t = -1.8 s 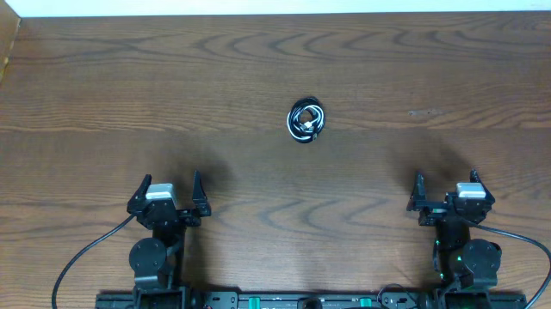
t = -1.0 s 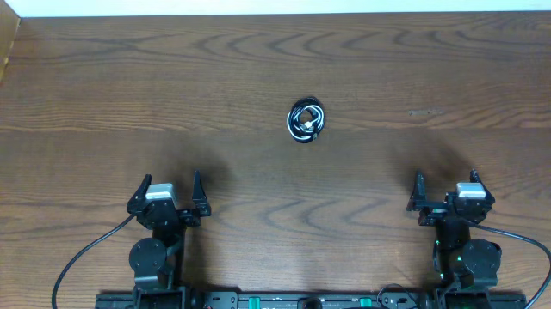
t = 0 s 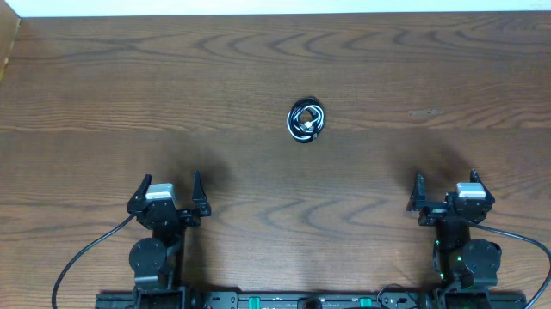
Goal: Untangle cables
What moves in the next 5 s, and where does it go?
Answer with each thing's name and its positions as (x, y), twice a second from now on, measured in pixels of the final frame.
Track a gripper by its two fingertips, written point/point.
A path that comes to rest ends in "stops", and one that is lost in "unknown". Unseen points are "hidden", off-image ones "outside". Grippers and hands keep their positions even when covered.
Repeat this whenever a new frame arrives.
robot's left gripper: (152, 177)/(196, 173) (152, 177)/(196, 173) (152, 177)/(196, 173) (154, 175)/(198, 172) (176, 158)/(223, 177) (181, 135)/(225, 144) (233, 127)/(261, 128) (240, 115)/(278, 113) (245, 114)/(281, 112) stops
robot's right gripper: (419, 171)/(469, 172) (419, 171)/(469, 172) (419, 171)/(469, 172) (409, 169)/(457, 163) (414, 188)/(454, 159) (401, 146)/(446, 131) (345, 126)/(369, 121) (322, 110)/(359, 111) (316, 111)/(343, 112) (308, 117)/(323, 117) (311, 117)/(311, 117)

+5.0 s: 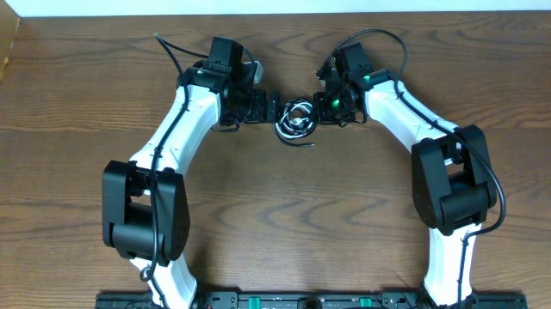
white cable: (295, 120) (293, 123) (290, 127) (290, 130) (295, 124) (302, 112) (304, 106) (304, 112) (300, 106) (320, 110) (312, 133)
thick black cable: (295, 121) (295, 125) (297, 128) (298, 128) (301, 120) (305, 105) (309, 101) (310, 108) (313, 103) (337, 109) (323, 126)
thin black cable: (296, 118) (295, 122) (294, 121) (294, 120) (298, 116) (304, 107) (310, 105) (309, 110) (312, 105) (336, 114) (304, 126)
robot's left gripper: (246, 117)/(281, 114) (246, 120)/(281, 112) (267, 120)/(269, 120) (263, 122)/(295, 114) (267, 116)/(300, 112) (287, 109)/(289, 109) (296, 84)/(297, 83) (281, 99)/(283, 98) (256, 108)/(263, 106) (249, 115)/(277, 104) (249, 115)/(278, 105)
robot's right gripper: (311, 117)/(311, 117) (300, 112)/(300, 112) (316, 101)/(317, 102) (320, 110)/(353, 114) (308, 119)/(343, 123) (309, 119)/(343, 123) (312, 119)/(341, 123) (332, 127)/(332, 127) (315, 122)/(315, 122) (319, 106)/(319, 106) (315, 98)/(317, 98)

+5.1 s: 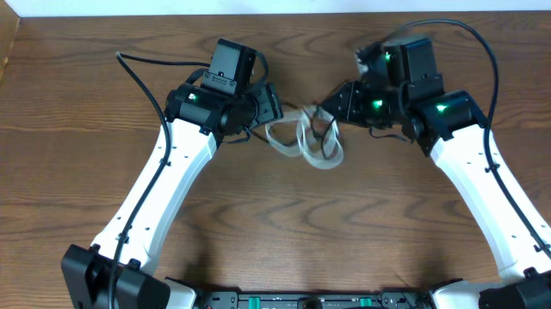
white cable: (310, 138) (316, 157) (316, 157) (317, 158) (318, 159) (301, 166) (299, 165) (296, 160) (291, 162) (290, 167) (289, 172)
thick black cable: (320, 130) (333, 156) (333, 155) (339, 151) (345, 146) (340, 127) (334, 122) (309, 115) (293, 109) stops
thin black cable: (297, 128) (297, 140) (299, 142) (300, 144) (300, 145) (290, 152) (285, 151) (285, 147) stops
robot's left gripper: (249, 115)/(278, 105) (248, 117)/(278, 106) (280, 131)/(308, 126) (311, 147)/(335, 147) (332, 144)/(334, 144) (350, 75)/(352, 76) (362, 25)/(363, 26) outside outside outside outside
robot's right gripper: (325, 106)/(331, 107) (326, 103)/(356, 109) (344, 112)/(385, 124) (372, 110)/(411, 129) (372, 112)/(410, 130) (343, 117)/(381, 131) (307, 130)/(346, 135) (319, 130)/(360, 134) (304, 131)/(341, 131) (280, 136)/(310, 132) (272, 154)/(296, 147)

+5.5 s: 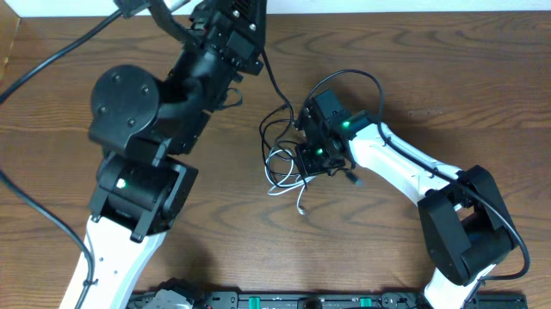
thick black cable: (288, 109) (273, 119) (259, 126) (255, 124) (251, 122) (280, 130) (298, 132) (303, 132) stops
robot's left gripper: outside outside outside outside (167, 8)/(169, 7) (158, 71)/(175, 59) (205, 97)/(238, 81) (253, 99)/(288, 104) (276, 96)/(301, 105) (283, 102)/(300, 108) (288, 102)/(299, 107)
robot's right gripper: (301, 169)/(301, 169) (355, 157)/(355, 157) (293, 139)/(314, 119) (239, 166)/(252, 131) (239, 141)/(239, 141) (271, 105)/(271, 105) (273, 98)/(273, 98) (296, 81)/(296, 81) (294, 84)/(294, 84) (292, 88)/(292, 88) (291, 89)/(291, 89)

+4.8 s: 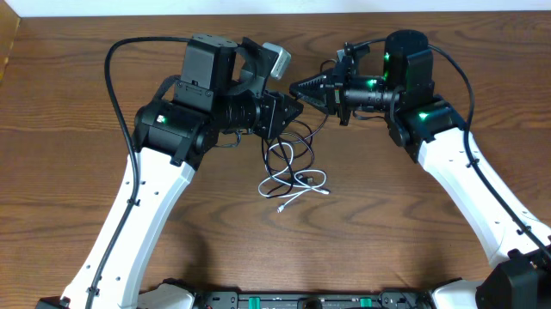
thick black cable: (304, 132) (304, 132) (306, 121) (308, 107) (313, 91) (317, 66) (275, 53) (258, 52) (242, 52) stops
robot's left gripper: (287, 102)/(300, 108) (289, 103)/(298, 107) (294, 104)/(296, 105) (299, 70)/(301, 70) (302, 14)/(303, 14) outside outside outside outside (42, 34)/(83, 31) (133, 33)/(167, 27)
robot's right gripper: (291, 89)/(291, 89) (291, 90)/(291, 90) (291, 89)/(291, 90) (317, 71)/(330, 96) (368, 105)/(396, 125) (367, 119)/(400, 135) (351, 119)/(386, 131) (350, 114)/(384, 126) (352, 120)/(387, 132) (352, 116)/(387, 127) (349, 124)/(385, 135)

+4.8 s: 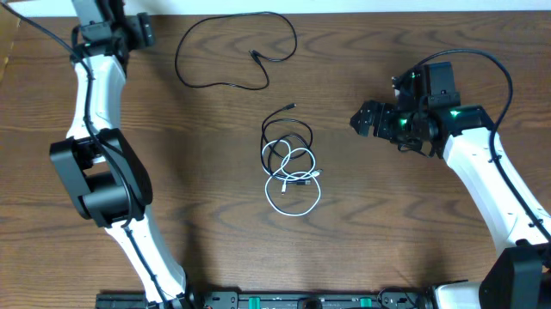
thick black cable: (238, 52) (238, 52) (238, 52) (237, 51) (208, 53) (138, 57) (69, 62) (69, 62) (70, 57) (74, 54) (79, 52)
robot's left gripper: (109, 28)/(146, 23) (157, 54)/(188, 49) (161, 63)/(189, 60) (173, 58)/(174, 58) (154, 22)/(156, 22) (16, 17)/(52, 1) (36, 66)/(74, 48) (36, 126)/(64, 98) (81, 89)/(83, 86) (90, 59)/(89, 38) (111, 62)/(120, 35)
robot's right gripper: (352, 121)/(388, 132) (338, 130)/(374, 138) (336, 130)/(372, 137) (336, 130)/(372, 138) (336, 134)/(373, 141) (337, 132)/(373, 139) (337, 132)/(374, 140) (333, 131)/(369, 139) (333, 132)/(369, 140) (334, 134)/(369, 142) (330, 140)/(365, 147)

